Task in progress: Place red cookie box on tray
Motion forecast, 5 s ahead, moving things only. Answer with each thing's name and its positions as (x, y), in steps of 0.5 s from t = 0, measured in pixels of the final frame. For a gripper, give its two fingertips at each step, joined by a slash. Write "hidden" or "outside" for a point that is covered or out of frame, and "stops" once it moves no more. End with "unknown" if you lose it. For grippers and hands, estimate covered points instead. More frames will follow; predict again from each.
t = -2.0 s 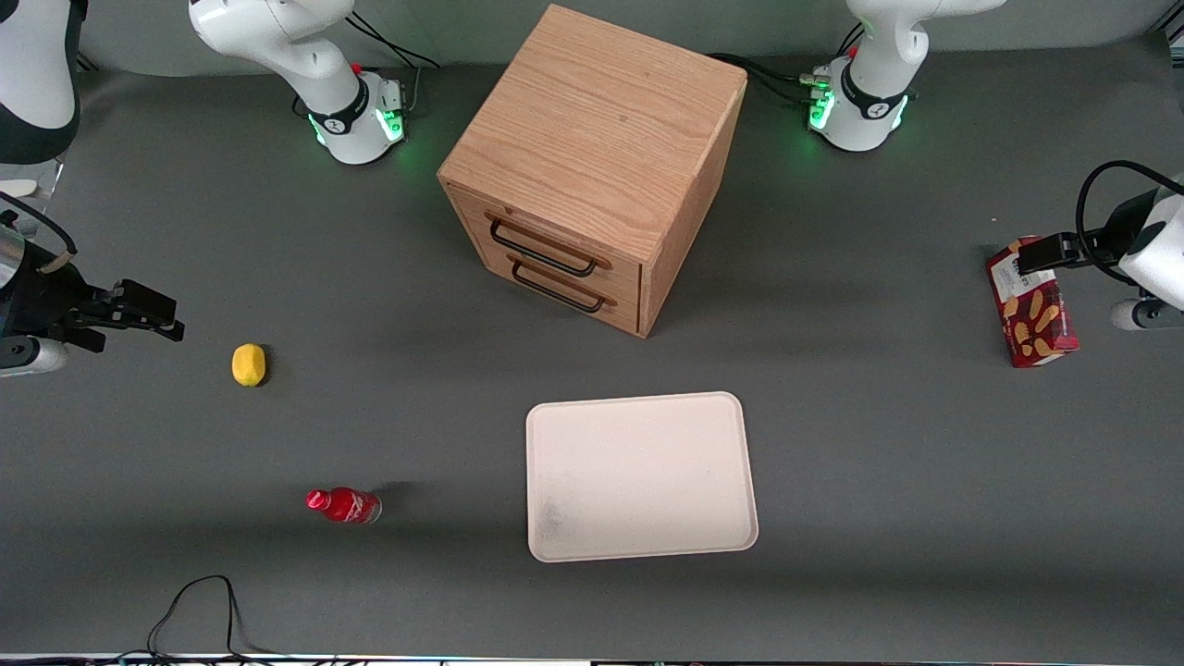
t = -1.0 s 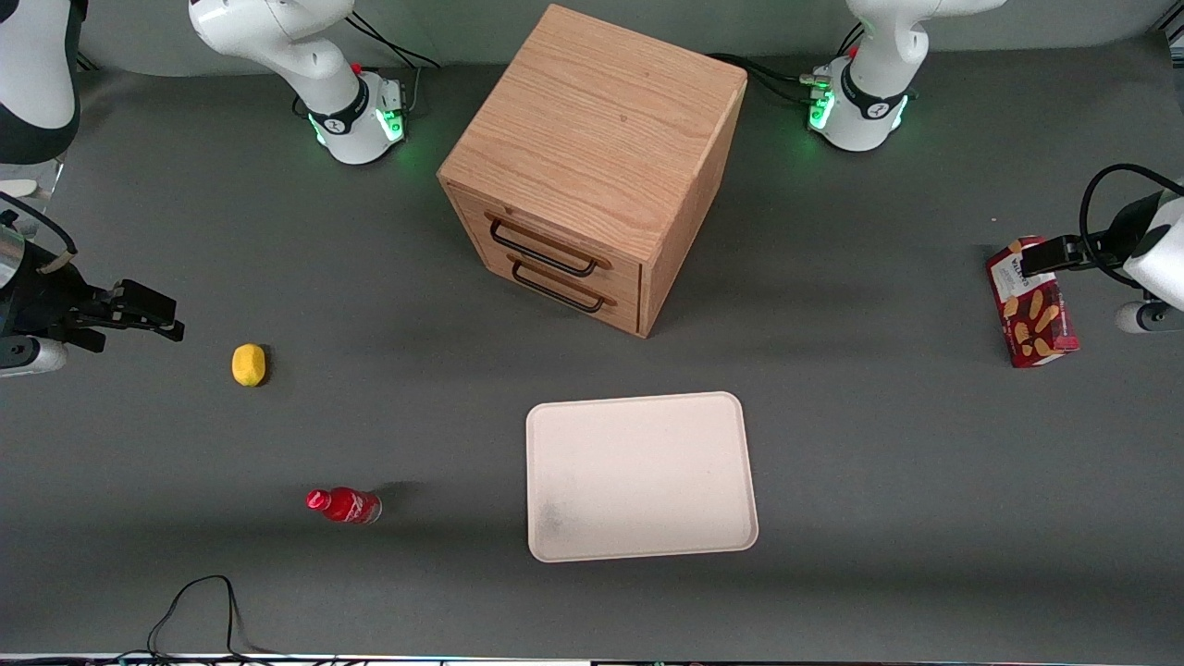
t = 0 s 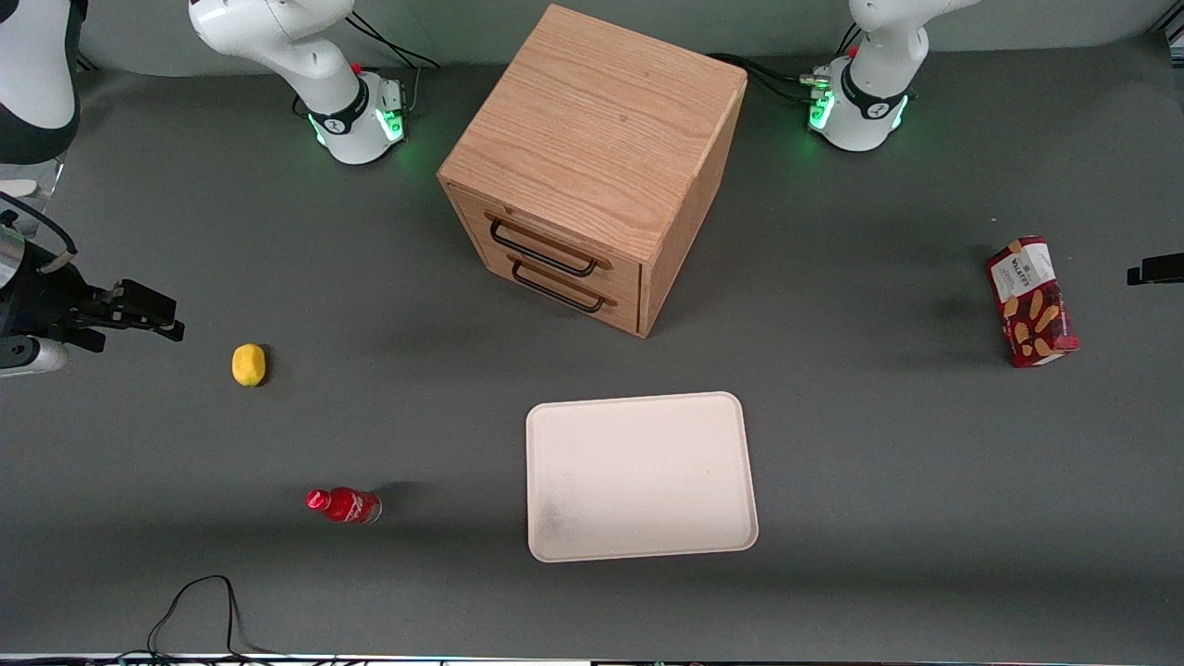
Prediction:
red cookie box: (1030, 302) (1030, 302) (1030, 302) (1030, 302) (1030, 302) (1031, 302) (1031, 302) (1032, 302) (1052, 300) (1095, 296) (1132, 298)
gripper: (1131, 279)/outside (1170, 251)/outside outside (1124, 255)/outside (1058, 280)/(1111, 282) (1026, 294)/(1074, 294) (1015, 301)/(1060, 300) (1028, 302)/(1043, 301) (1034, 302)/(1036, 302) (1078, 298)/(1080, 298) (1132, 297)/(1135, 297)

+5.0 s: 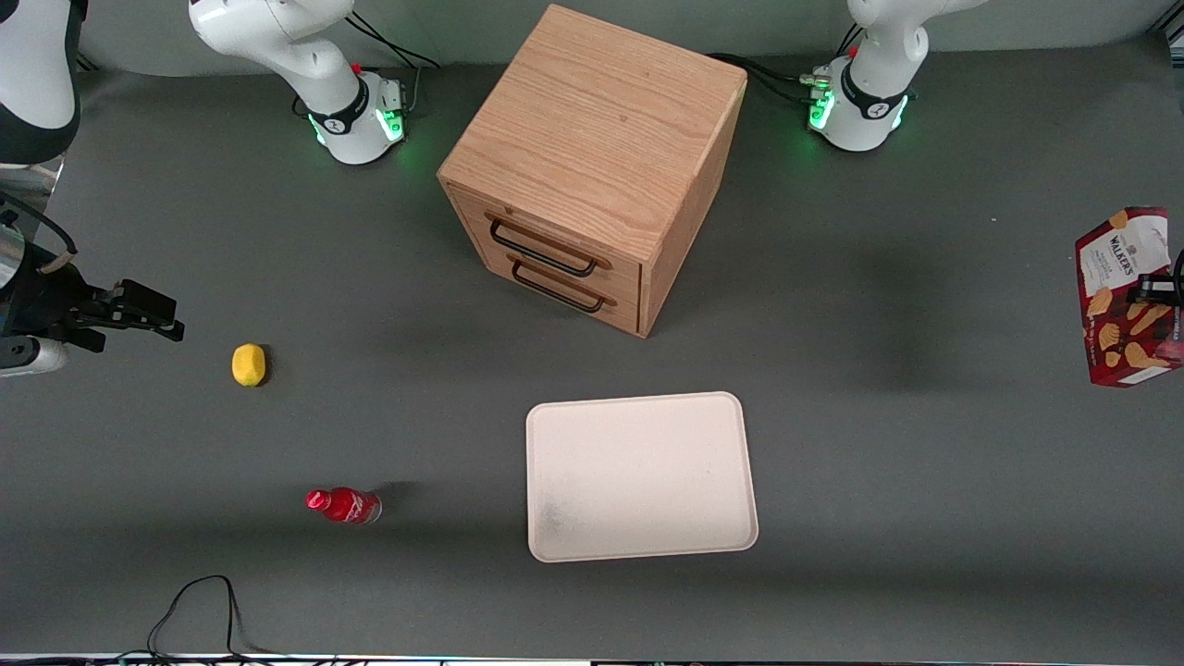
red cookie box: (1132, 298) (1129, 301) (1017, 317) (827, 405) (727, 440) (722, 447) (722, 454) stops
gripper: (1131, 296)/(1134, 296) (1129, 300)/(1132, 301) (1016, 315)/(1018, 315) (830, 404)/(833, 404) (730, 437)/(732, 437) (724, 445)/(726, 444) (723, 450)/(725, 449) (716, 462)/(736, 457) (703, 467)/(752, 454) (709, 460)/(761, 447) (754, 424)/(815, 417)

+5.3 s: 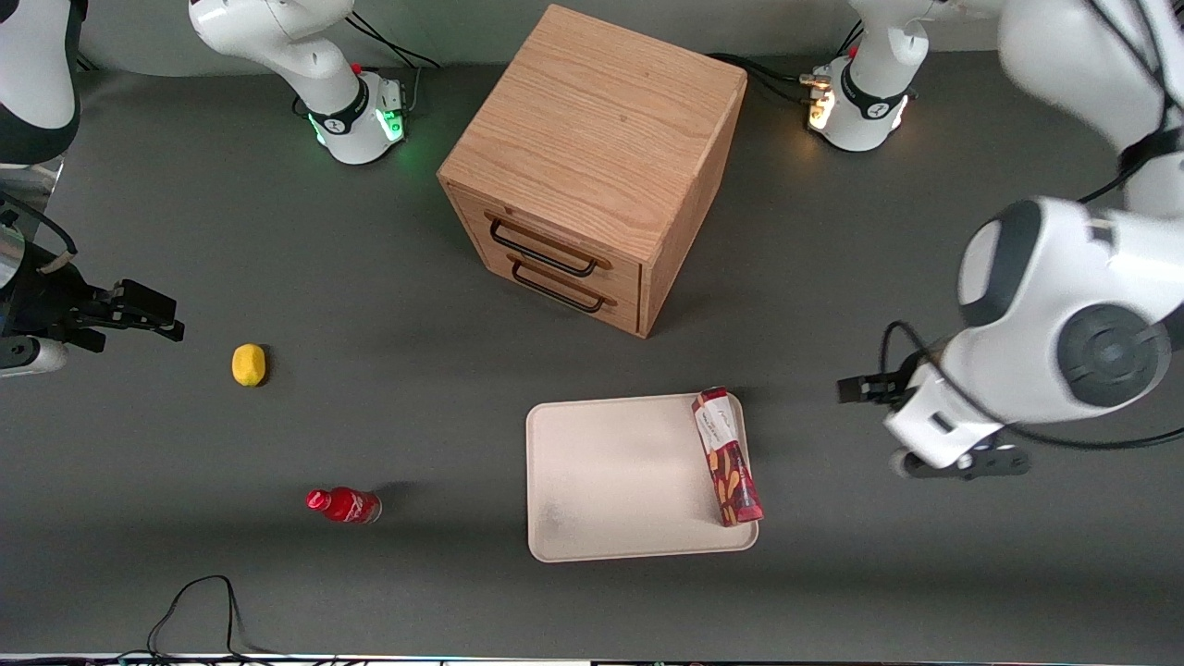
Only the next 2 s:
gripper: (848, 394)/(917, 391) (972, 335)/(1045, 330) (1009, 299)/(1086, 293) (1027, 300)/(1107, 292) (1074, 293)/(1156, 284)

